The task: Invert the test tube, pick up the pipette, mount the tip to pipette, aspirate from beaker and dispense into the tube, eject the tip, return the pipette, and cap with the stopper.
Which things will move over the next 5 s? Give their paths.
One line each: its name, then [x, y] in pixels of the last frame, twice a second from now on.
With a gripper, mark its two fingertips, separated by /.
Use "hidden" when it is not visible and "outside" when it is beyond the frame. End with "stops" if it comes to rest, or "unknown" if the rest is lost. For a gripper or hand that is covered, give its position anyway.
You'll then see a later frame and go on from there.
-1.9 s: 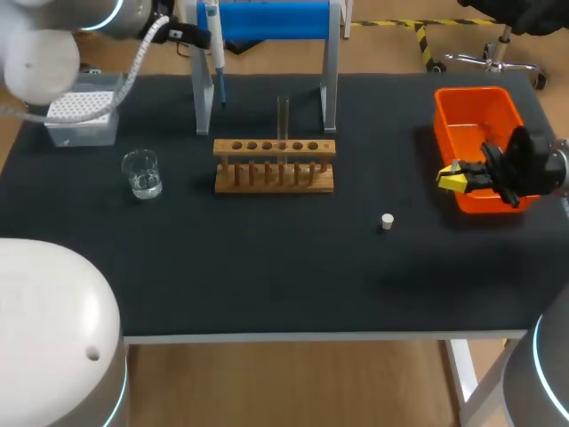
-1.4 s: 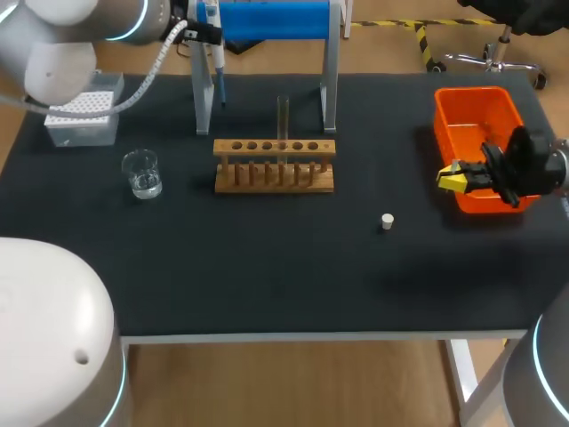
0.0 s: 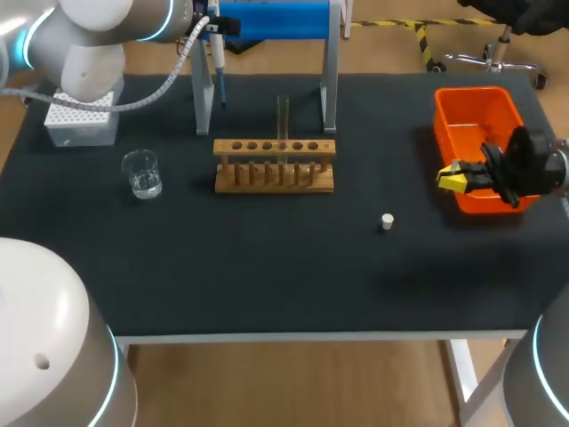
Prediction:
robot's left gripper: [193, 23]/[234, 27] [193, 23]/[234, 27] [194, 25]/[235, 28] [202, 25]/[243, 26] [201, 26]/[242, 25] [200, 24]/[241, 23] [197, 23]/[238, 21] [203, 22]/[237, 21] [205, 24]/[232, 23] [206, 24]/[232, 23] [212, 25]/[227, 24]

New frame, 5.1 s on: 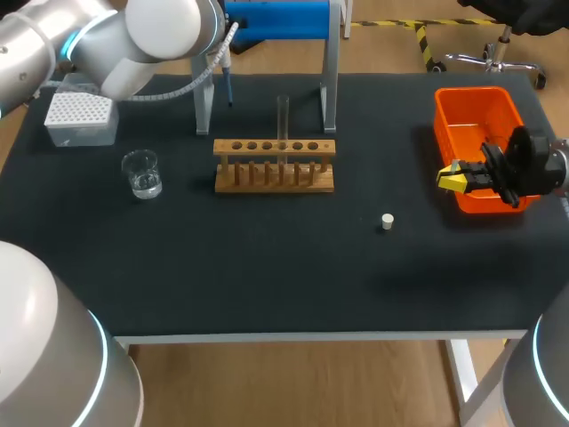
white and blue pipette: [221, 44] [220, 44] [221, 40] [221, 34] [220, 23] [220, 14] [211, 12] [207, 12] [210, 11] [214, 14] [214, 21]
robot's left gripper: [214, 25]/[225, 24] [212, 27]/[227, 26] [215, 27]/[225, 26] [213, 16]/[224, 16] [213, 4]/[224, 4] outside outside outside outside outside outside/[223, 6]

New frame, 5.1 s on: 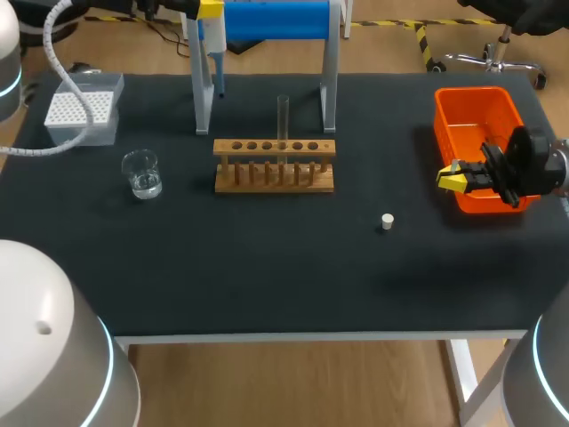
white and blue pipette: [213, 22] [218, 25] [233, 38] [251, 53] [269, 68] [267, 71] stops
translucent blue pipette tip: [451, 173] [451, 173] [451, 173] [451, 173] [451, 173] [451, 173] [451, 173] [451, 173] [449, 173] [423, 178] [390, 183]
robot's left gripper: outside/[223, 6] outside/[224, 6] [238, 3]/[239, 13] [258, 20]/[259, 30] [279, 45]/[279, 55] [280, 48]/[280, 58] stops
robot's right gripper: [436, 181]/[435, 178] [436, 181]/[435, 178] [436, 181]/[435, 178] [436, 181]/[435, 178] [436, 181]/[435, 178] [436, 181]/[435, 178] [436, 181]/[435, 178] [436, 181]/[435, 178] [436, 181]/[435, 178] [411, 184]/[410, 182] [367, 191]/[366, 188]

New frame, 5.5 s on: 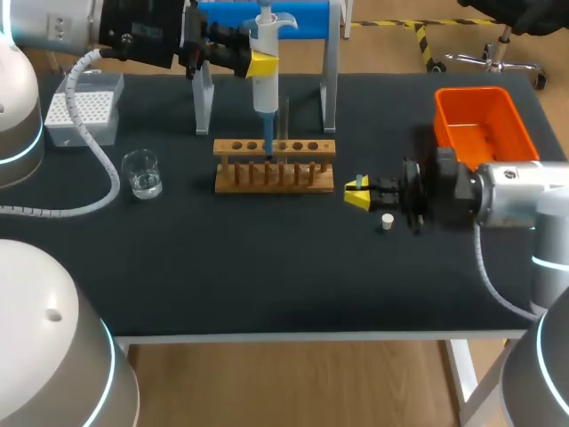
translucent blue pipette tip: [357, 189] [346, 187] [335, 185] [306, 183] [282, 177] [271, 174] [267, 170] [267, 171] [268, 172] stops
robot's right gripper: [341, 194]/[341, 191] [341, 194]/[341, 191] [324, 191]/[324, 189] [292, 187]/[292, 185] [265, 182]/[265, 179] [255, 179]/[255, 177] [250, 172]/[250, 170] [251, 173]/[251, 170] [252, 177]/[252, 175] [251, 175]/[251, 172] [254, 180]/[254, 178]

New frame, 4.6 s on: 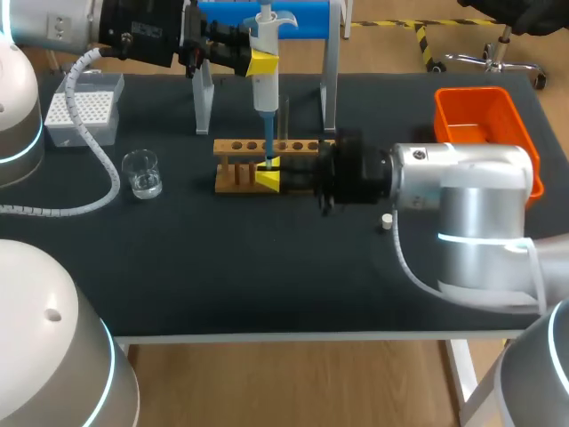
robot's right gripper: [252, 174]/[252, 172] [254, 181]/[254, 179] [252, 176]/[252, 173] [252, 175]/[252, 172] [251, 173]/[251, 170] [253, 166]/[253, 164] [255, 190]/[256, 160] [278, 213]/[279, 172] stops

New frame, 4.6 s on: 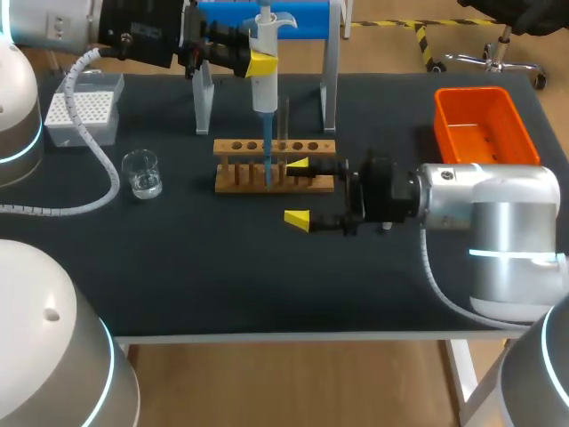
white and blue pipette: [265, 74] [258, 72] [211, 66] [164, 61] [125, 56] [117, 57] stops
translucent blue pipette tip: [268, 171] [261, 169] [218, 159] [175, 147] [142, 138] [136, 138] stops
robot's left gripper: [276, 50]/[277, 61] [273, 50]/[274, 61] [222, 46]/[223, 56] [159, 39]/[160, 49] [127, 35]/[129, 44] [122, 38]/[123, 46] stops
robot's right gripper: [281, 213]/[281, 172] [281, 213]/[281, 172] [281, 213]/[281, 172] [281, 213]/[281, 172] [281, 213]/[281, 172] [281, 213]/[281, 172] [281, 213]/[281, 172] [281, 213]/[281, 172] [263, 221]/[268, 181] [232, 225]/[243, 184] [215, 216]/[229, 176]

